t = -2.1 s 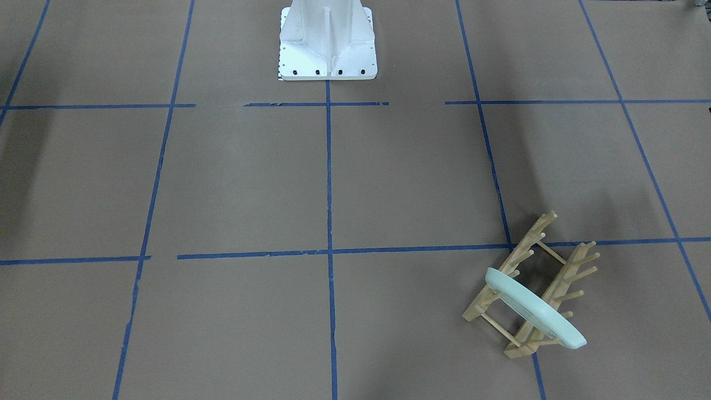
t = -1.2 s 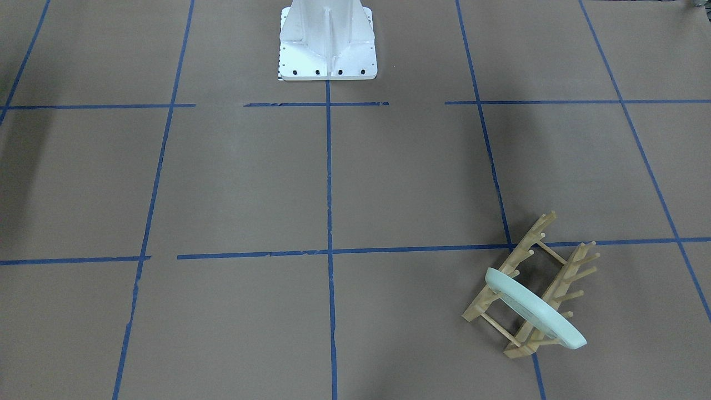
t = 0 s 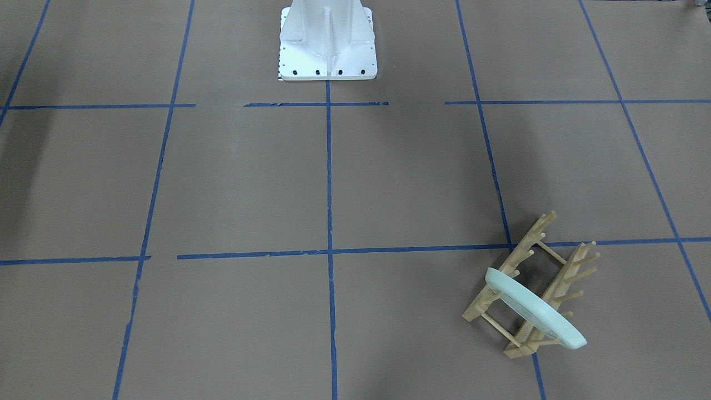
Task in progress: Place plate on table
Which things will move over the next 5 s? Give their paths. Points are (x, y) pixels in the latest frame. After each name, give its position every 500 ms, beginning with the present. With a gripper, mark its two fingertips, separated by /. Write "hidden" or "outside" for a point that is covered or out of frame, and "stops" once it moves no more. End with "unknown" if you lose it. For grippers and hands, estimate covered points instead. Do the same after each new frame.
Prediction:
pale green plate: (535, 309) (535, 309) (535, 309) (535, 309) (535, 309) (535, 309) (550, 305) (579, 297) (607, 289) (638, 246) (556, 193)
robot's left gripper: outside (686, 271)/(697, 283) (589, 277)/(580, 285) (562, 278)/(548, 284) (556, 295)/(542, 305) (550, 310)/(539, 320) (546, 317)/(538, 322) (551, 304)/(550, 304) (597, 289)/(596, 289) (664, 242)/(664, 242) (532, 177)/(531, 177)

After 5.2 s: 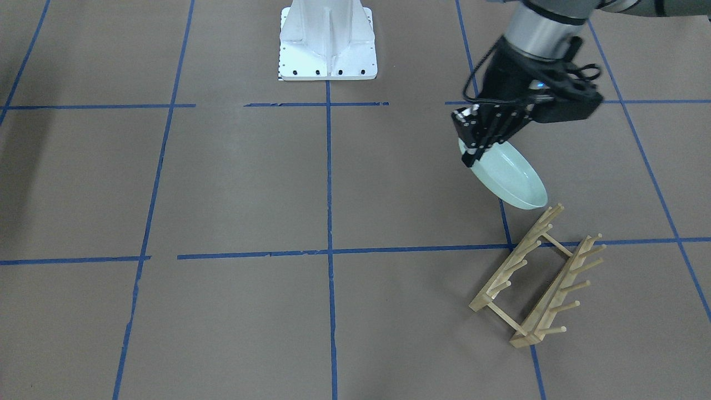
pale green plate: (503, 171) (438, 149) (419, 148) (404, 150) (391, 151) stops
robot's left gripper: (468, 164)/(467, 164) (396, 148)/(395, 148) (379, 145)/(378, 146) (359, 145)/(358, 145) (375, 158)/(354, 159) (415, 167)/(372, 167) (520, 200)/(468, 194) outside/(680, 190) outside outside outside

